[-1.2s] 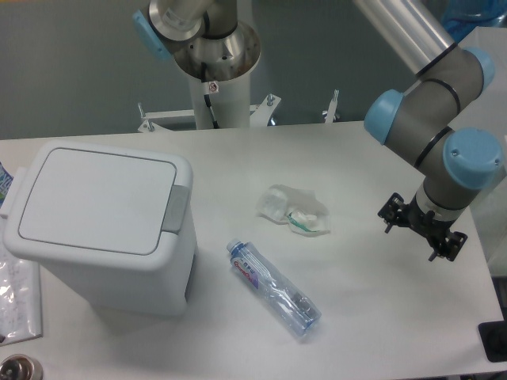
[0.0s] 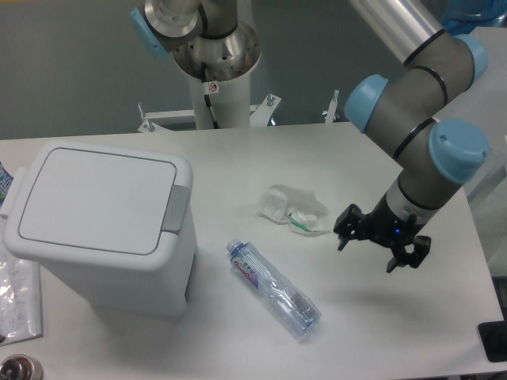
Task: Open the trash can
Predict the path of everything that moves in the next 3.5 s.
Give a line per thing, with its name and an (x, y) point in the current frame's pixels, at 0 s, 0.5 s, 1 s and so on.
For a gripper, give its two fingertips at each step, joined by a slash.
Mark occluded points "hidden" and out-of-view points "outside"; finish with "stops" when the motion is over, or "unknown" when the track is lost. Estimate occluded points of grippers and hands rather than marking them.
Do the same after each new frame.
white trash can lid: (97, 200) (97, 200) (97, 200) (97, 200) (97, 200) (97, 200) (44, 169) (29, 161)
gripper: (391, 264)/(346, 245) (356, 272)/(307, 259) (302, 264)/(248, 248) (250, 229)/(193, 206) (240, 228)/(186, 207) (238, 236)/(185, 214) (240, 239)/(187, 217) (258, 235)/(201, 213)

